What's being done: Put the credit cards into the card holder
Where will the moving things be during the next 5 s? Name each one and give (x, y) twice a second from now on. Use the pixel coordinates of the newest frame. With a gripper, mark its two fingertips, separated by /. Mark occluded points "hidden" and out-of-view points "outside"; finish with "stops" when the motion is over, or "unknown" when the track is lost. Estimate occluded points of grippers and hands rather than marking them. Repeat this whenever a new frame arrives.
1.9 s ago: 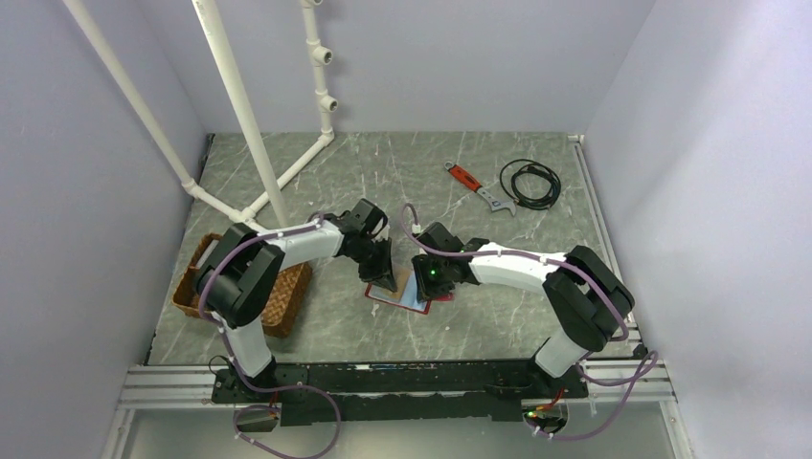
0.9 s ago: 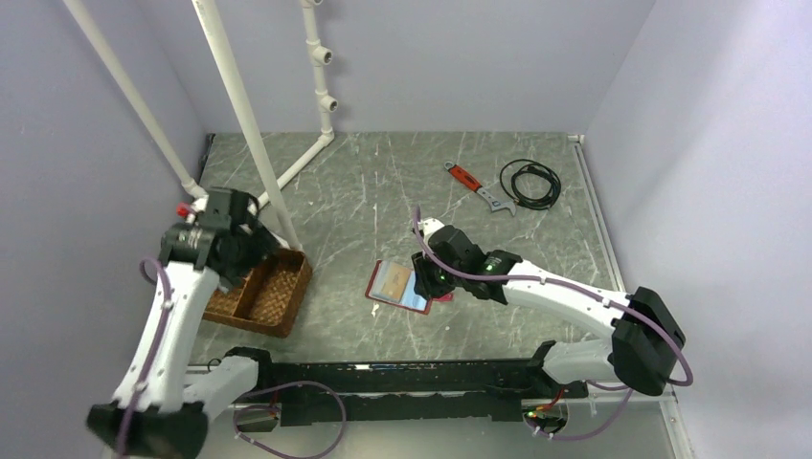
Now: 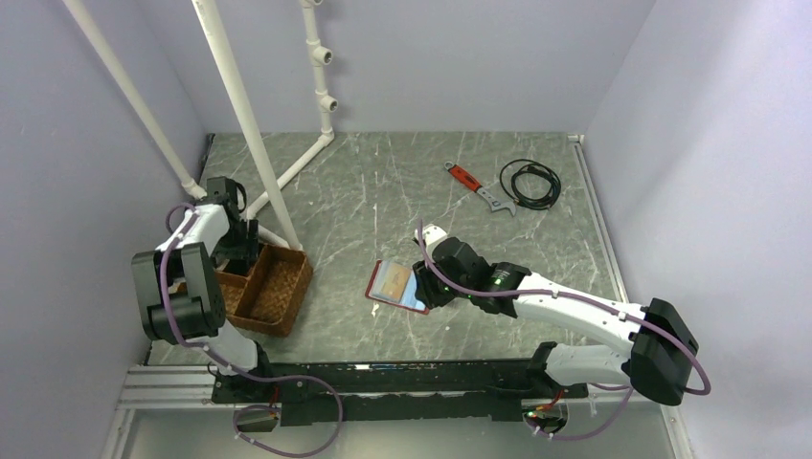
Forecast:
black credit card: (239, 261) (235, 255) (236, 256) (243, 259) (247, 260) (247, 259) (250, 259) (256, 260) (261, 262) stops
robot's left gripper: (217, 265)/(248, 265) (218, 263)/(224, 264) (235, 269)/(235, 269) (257, 265)/(257, 265) (225, 252)/(246, 243) (218, 262)/(252, 257) (244, 265)/(260, 260) (259, 267)/(273, 258) (263, 265)/(275, 257) (239, 270)/(259, 252) (242, 255)/(263, 238)
robot's right gripper: (417, 295)/(425, 289) (417, 294)/(426, 288) (417, 294)/(427, 288) (417, 296)/(427, 290) (419, 297)/(428, 291) (419, 297)/(429, 291) (420, 296)/(429, 290) (420, 296)/(430, 290) (422, 295)/(432, 290) (397, 291)/(417, 279) (323, 282)/(351, 278)

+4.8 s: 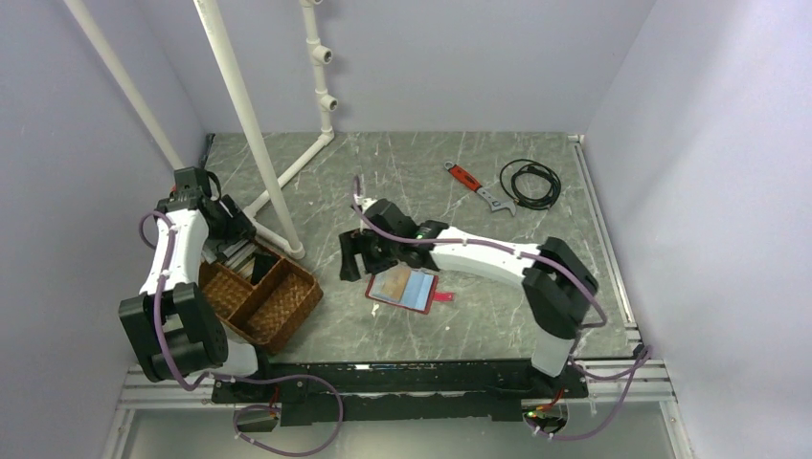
black credit card: (261, 266) (261, 266) (261, 266) (261, 266) (262, 266) (266, 264) (269, 263) (282, 261) (315, 257) (357, 265) (405, 279)
robot's left gripper: (229, 257)/(252, 238) (253, 254)/(272, 241) (245, 257)/(263, 251) (252, 259)/(267, 255) (259, 260)/(266, 258) (262, 256)/(262, 256) (222, 237)/(222, 237) (282, 250)/(282, 250) (313, 244)/(313, 244) (317, 244)/(325, 242) (378, 270)/(396, 277)
robot's right gripper: (341, 277)/(367, 268) (329, 282)/(356, 281) (365, 270)/(389, 268) (369, 269)/(393, 266) (369, 270)/(393, 266) (369, 270)/(393, 266) (372, 267)/(396, 263) (354, 273)/(369, 262) (333, 270)/(335, 269) (347, 262)/(347, 262) (408, 285)/(408, 285)

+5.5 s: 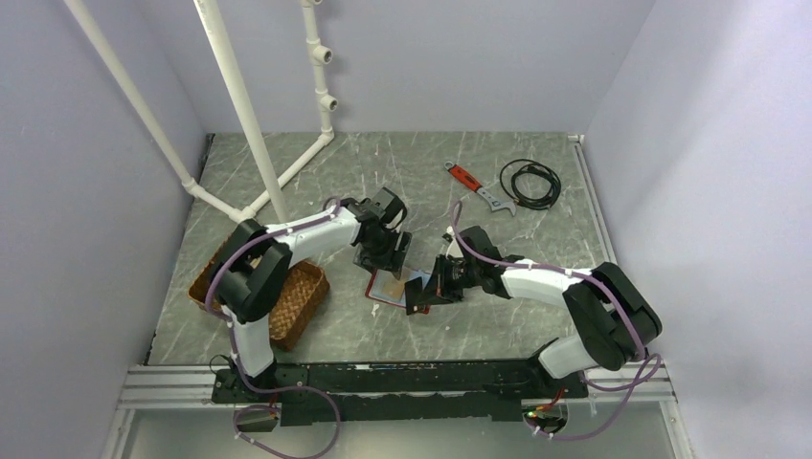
black credit card: (415, 295) (414, 294) (414, 292) (412, 290) (410, 285) (411, 283) (405, 282) (400, 282) (399, 283) (403, 282) (407, 282)
robot's left gripper: (375, 272)/(399, 277) (380, 275)/(392, 277) (380, 275)/(391, 277) (382, 276)/(392, 278) (381, 277)/(394, 278) (381, 277)/(394, 279) (376, 279)/(394, 279) (377, 280)/(381, 280) stops
robot's right gripper: (418, 301)/(418, 301) (417, 299)/(417, 299) (416, 299)/(416, 299) (415, 298)/(415, 298) (414, 291)/(414, 291) (414, 289)/(414, 289) (409, 289)/(409, 289) (405, 289)/(410, 292) (399, 289)/(400, 289) (402, 287)/(403, 287) (410, 290)/(411, 290)

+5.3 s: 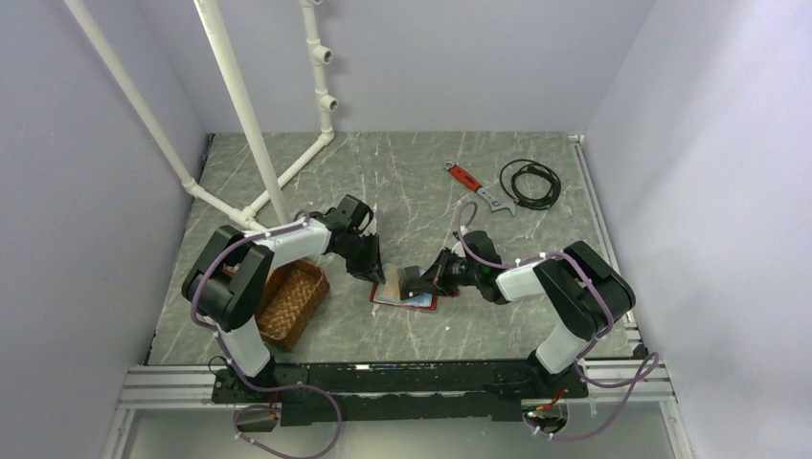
black credit card: (410, 282) (408, 278) (406, 280) (407, 283) (403, 284) (398, 283) (395, 284) stops
robot's left gripper: (381, 282)/(384, 282) (380, 285)/(385, 284) (379, 286)/(386, 285) (373, 285)/(383, 283) (372, 288)/(376, 287) (372, 290)/(376, 289) (371, 292)/(377, 291) (366, 294)/(375, 293) (370, 299)/(378, 298) stops
robot's right gripper: (412, 286)/(412, 286) (409, 280)/(409, 281) (409, 285)/(409, 285) (408, 288)/(410, 289) (404, 288)/(409, 290) (391, 287)/(403, 291) (384, 289)/(400, 292) (383, 292)/(405, 295) (385, 300)/(402, 302) (385, 303)/(408, 304) (376, 297)/(399, 298)

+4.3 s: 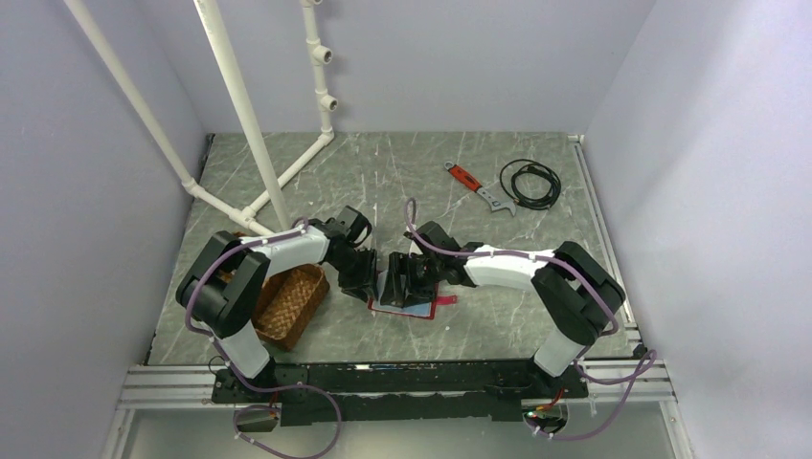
robot's left gripper: (367, 299)/(377, 298) (368, 300)/(378, 300) (362, 297)/(373, 297) (352, 285)/(366, 287) (234, 265)/(276, 251) (228, 245)/(249, 242) (247, 249)/(263, 248) (252, 265)/(270, 263) (269, 261)/(280, 258) (249, 249)/(266, 246) (247, 254)/(261, 253)
robot's right gripper: (382, 302)/(404, 304) (381, 300)/(404, 300) (382, 295)/(408, 292) (398, 287)/(425, 276) (400, 274)/(424, 266) (388, 290)/(413, 274) (389, 290)/(415, 274) stops

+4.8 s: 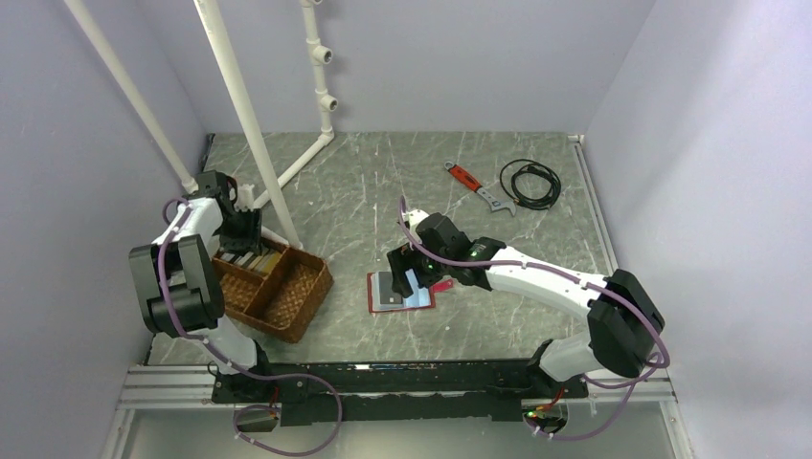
brown wicker basket: (264, 285) (267, 295) (272, 298) stops
robot's left gripper: (245, 254)/(260, 253) (258, 257)/(269, 257) (267, 263)/(272, 263) (270, 268)/(270, 268) (275, 272)/(276, 272) (258, 259)/(258, 259) (253, 261)/(253, 261) (247, 254)/(247, 254) (255, 257)/(255, 257) stops
robot's right gripper: (394, 288)/(420, 272) (394, 287)/(420, 272) (394, 288)/(420, 272) (393, 288)/(420, 272) (393, 288)/(420, 272) (393, 289)/(419, 273) (393, 289)/(419, 273) (353, 279)/(377, 263) (277, 283)/(291, 253) (278, 303)/(281, 269) (255, 270)/(267, 247)

